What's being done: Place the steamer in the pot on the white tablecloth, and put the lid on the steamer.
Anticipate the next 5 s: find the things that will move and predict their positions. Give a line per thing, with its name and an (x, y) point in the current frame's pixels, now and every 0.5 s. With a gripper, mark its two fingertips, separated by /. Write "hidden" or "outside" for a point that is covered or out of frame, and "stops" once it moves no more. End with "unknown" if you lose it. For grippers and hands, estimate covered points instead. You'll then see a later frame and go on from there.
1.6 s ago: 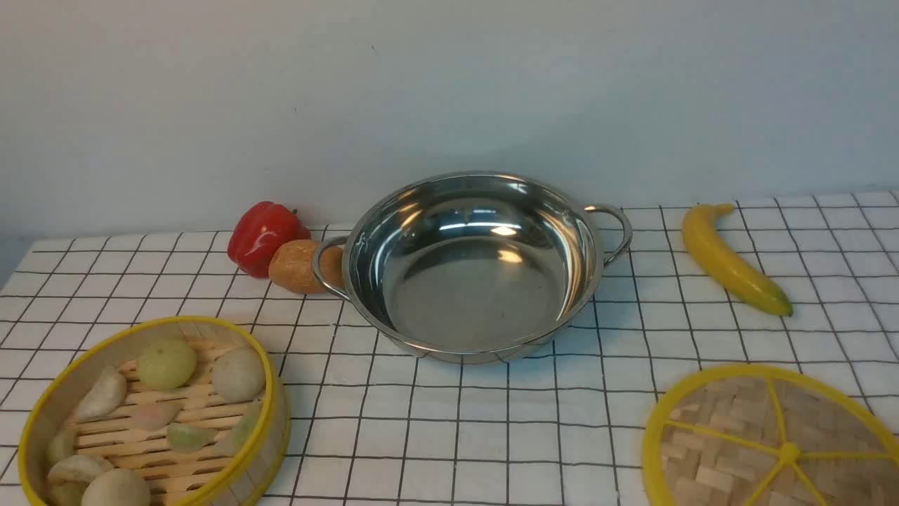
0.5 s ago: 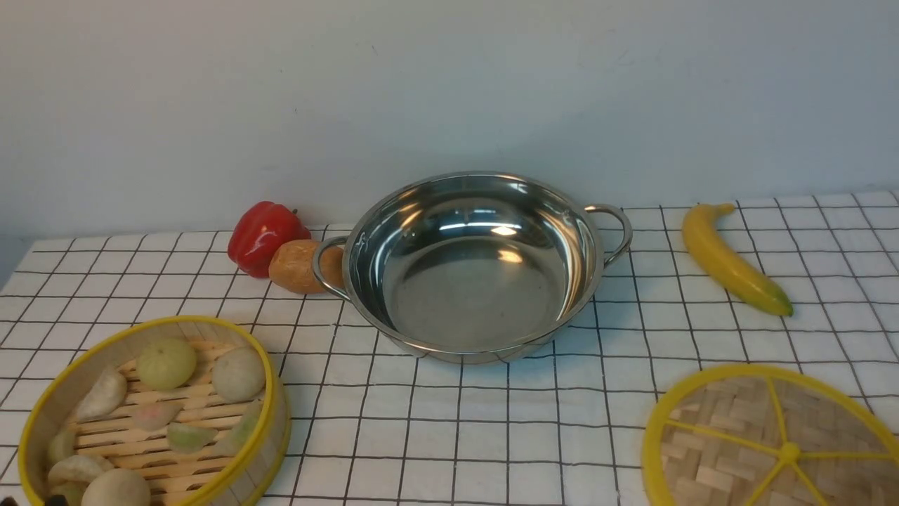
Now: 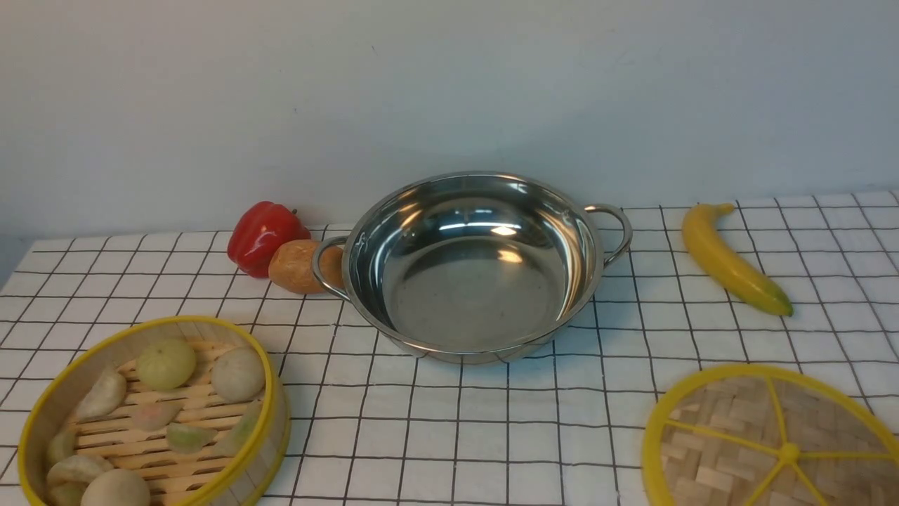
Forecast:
bamboo steamer with dumplings: (155, 426) (155, 426) (155, 426) (155, 426) (155, 426) (155, 426) (155, 426) (142, 416) (138, 402) (224, 292) (317, 232)
robot's left gripper: outside outside (88, 504)/outside outside (165, 480)/(176, 504) (178, 490)/outside (186, 499)/outside (185, 492)/(186, 495) (158, 475)/(159, 480) (226, 379)/(226, 384) (356, 271)/(357, 275)

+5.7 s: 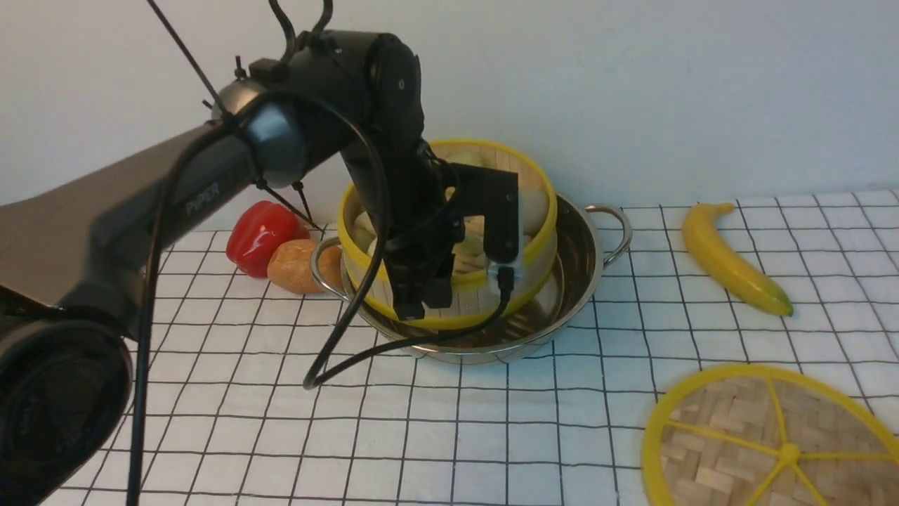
bamboo steamer with dumplings: (448, 236) (466, 261) (473, 265) stops
robot's left gripper: (444, 297)/(444, 301) (465, 334)/(465, 337) (474, 323)/(474, 334) (459, 249)/(466, 299) (410, 38)/(458, 66) outside/(411, 12) outside outside outside outside outside

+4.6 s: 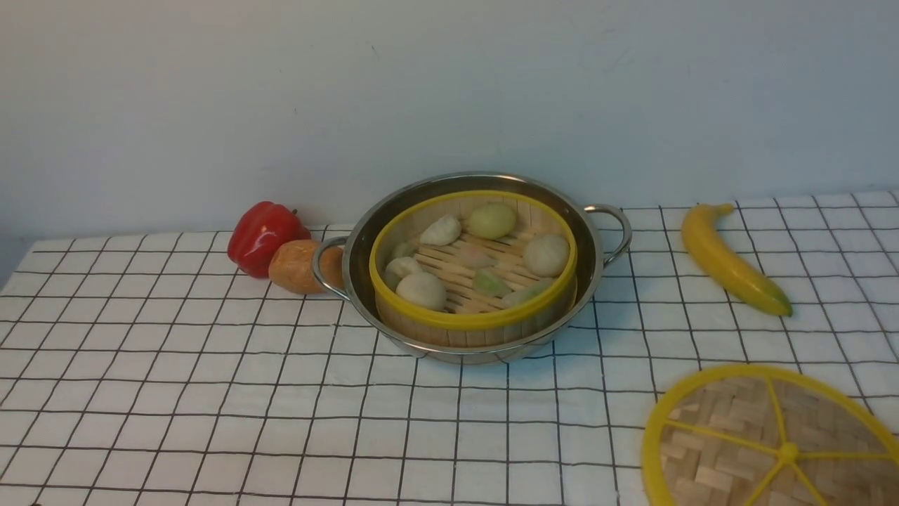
woven lid with yellow rim: (785, 458) (785, 458) (785, 458) (785, 458) (785, 458) (785, 458) (776, 434) (764, 404) (752, 374) (661, 219) (537, 187)
robot's right gripper: outside outside outside outside outside outside (797, 432)/(823, 420) (791, 462)/(814, 453) (777, 391)/(792, 384) (699, 170)/(713, 162) (535, 164)/(543, 153)

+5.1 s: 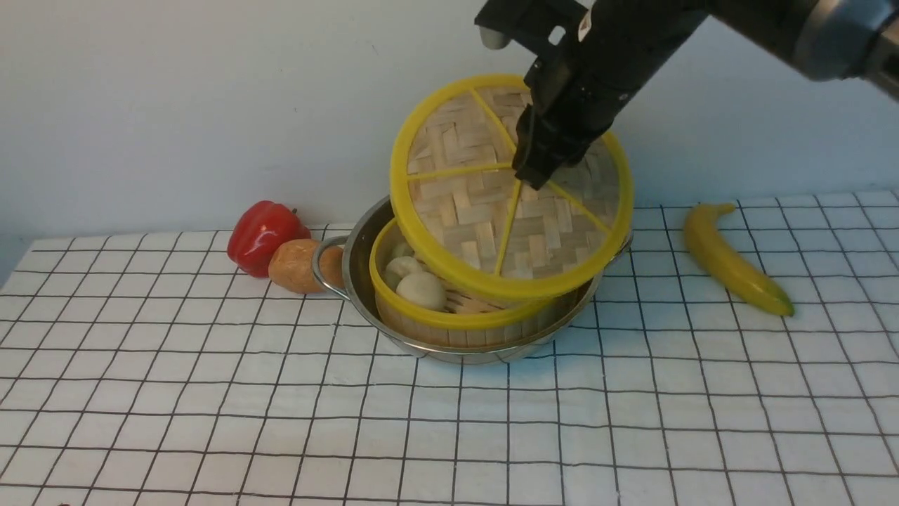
woven lid with yellow rim: (511, 188) (492, 222) (479, 214) (469, 215) (471, 169) (492, 202) (489, 236) (475, 245) (475, 238) (474, 239) (473, 248)
robot's right gripper: (526, 164)/(534, 152) (506, 200)/(511, 187) (488, 193)/(491, 180) (482, 194)/(485, 181) (479, 148)/(483, 135) (497, 178)/(504, 166) (492, 209)/(499, 198) (480, 218)/(485, 206) (476, 211)/(479, 199) (473, 211)/(474, 198) (468, 218)/(469, 205)

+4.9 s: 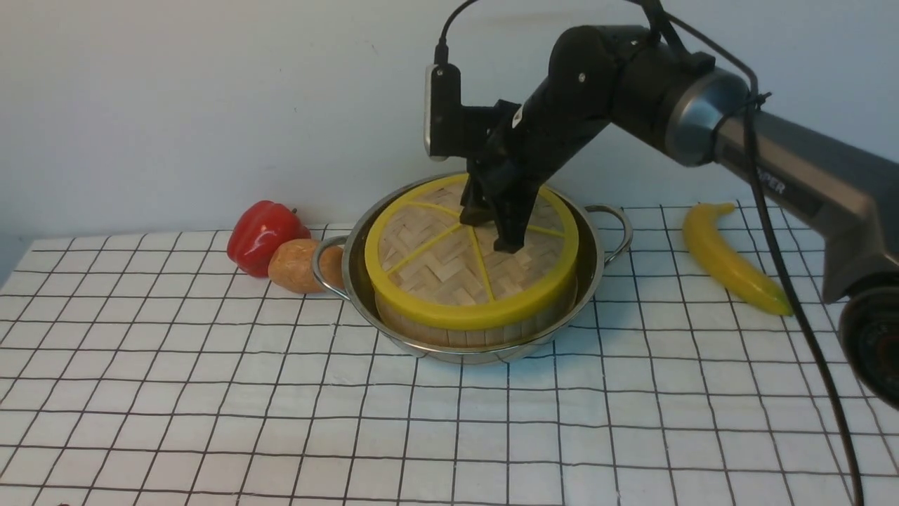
robot's right gripper: (468, 218)/(469, 205) (478, 213)/(479, 200) (470, 205)/(471, 193) (471, 200)/(472, 198) (472, 201)/(472, 200) (472, 214)/(472, 206) (465, 210)/(467, 187) (465, 221)/(467, 199) (465, 220)/(467, 201) (477, 215)/(478, 207) (497, 220)/(497, 212)

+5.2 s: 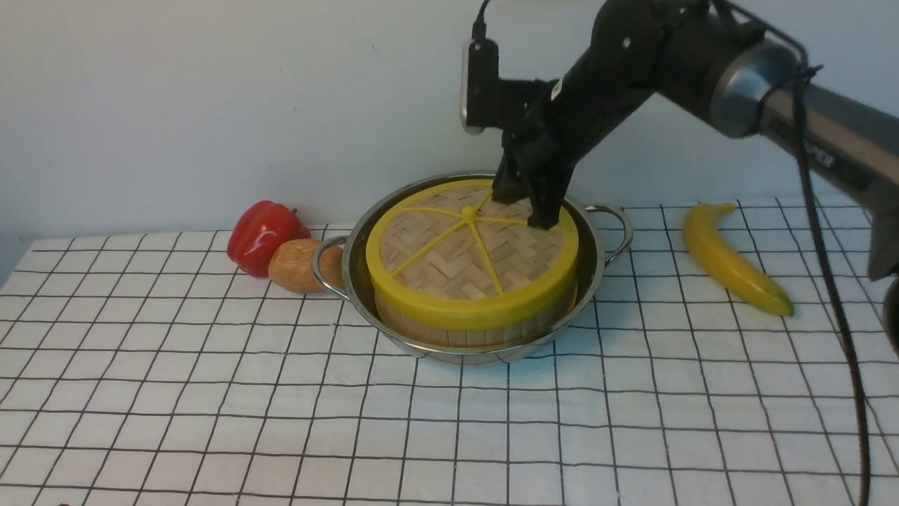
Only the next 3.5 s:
robot's right gripper: (502, 197)/(503, 188) outside outside outside outside outside outside outside

